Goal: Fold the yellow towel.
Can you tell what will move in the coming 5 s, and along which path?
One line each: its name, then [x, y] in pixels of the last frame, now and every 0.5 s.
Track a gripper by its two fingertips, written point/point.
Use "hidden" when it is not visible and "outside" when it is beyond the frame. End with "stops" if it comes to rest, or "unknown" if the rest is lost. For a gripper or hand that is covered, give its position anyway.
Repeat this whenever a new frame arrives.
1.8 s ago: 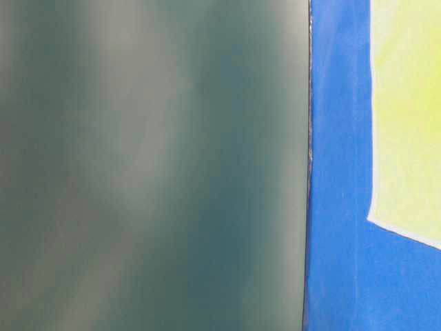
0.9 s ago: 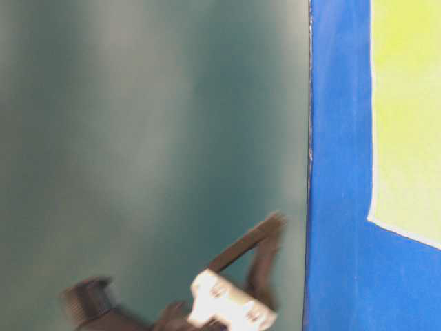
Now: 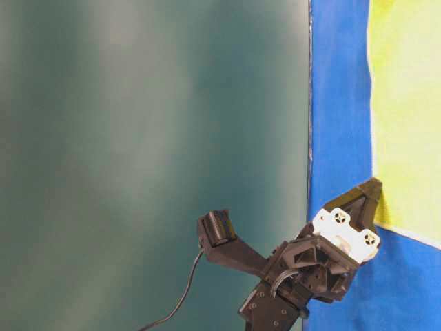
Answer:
yellow towel: [408, 119] [407, 118] [398, 117] [409, 115] [429, 124] hidden hidden hidden hidden hidden hidden
robot's left gripper: [362, 193]/[377, 181] [372, 190]/[376, 188] [331, 188]/[334, 186] [368, 191]/[373, 191] outside outside outside outside [406, 192]/outside [437, 212]/outside outside

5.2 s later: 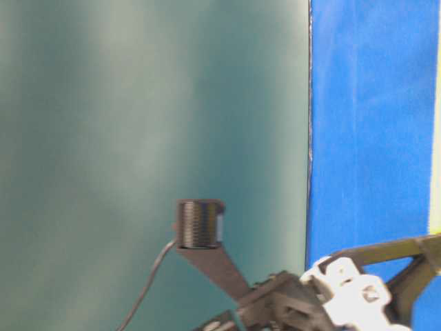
yellow towel: [437, 152] [390, 138] [371, 116] [344, 37] [307, 29] hidden hidden hidden [393, 86] [396, 89] [400, 93]
robot's left gripper: outside [345, 228]/[349, 227] [305, 182]/[307, 181] outside outside outside outside outside outside [428, 82]/outside [291, 185]/[307, 224]
robot's right gripper: outside outside outside [218, 27]/[218, 20] [216, 56]/[215, 48] outside [282, 54]/[279, 47] [300, 119]/[295, 111] [304, 126]/[294, 107] [290, 120]/[279, 99] [255, 37]/[248, 35]

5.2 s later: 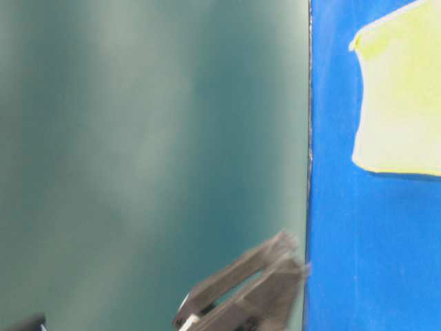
yellow towel: [402, 95] [402, 95] [402, 95] [399, 93] [395, 91] [391, 88] [379, 85] [382, 83] [415, 70] [425, 71] [425, 74]
robot's left gripper: [256, 232]/[254, 271] [225, 254]/[213, 287] [243, 186]/[246, 170] [324, 155]/[341, 130] [362, 147]/[365, 143] [331, 131]/[334, 128] [310, 131]/[313, 127] [338, 128]/[344, 127] outside outside outside
robot's right gripper: outside outside [303, 43]/[290, 32] [378, 62]/[356, 48] [376, 62]/[368, 56] [356, 44]/[348, 38] [330, 43]/[323, 37] outside outside outside outside

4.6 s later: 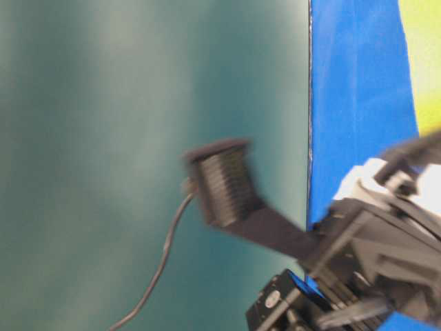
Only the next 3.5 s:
robot's left gripper: outside outside [262, 209]/[283, 247] outside outside outside stops

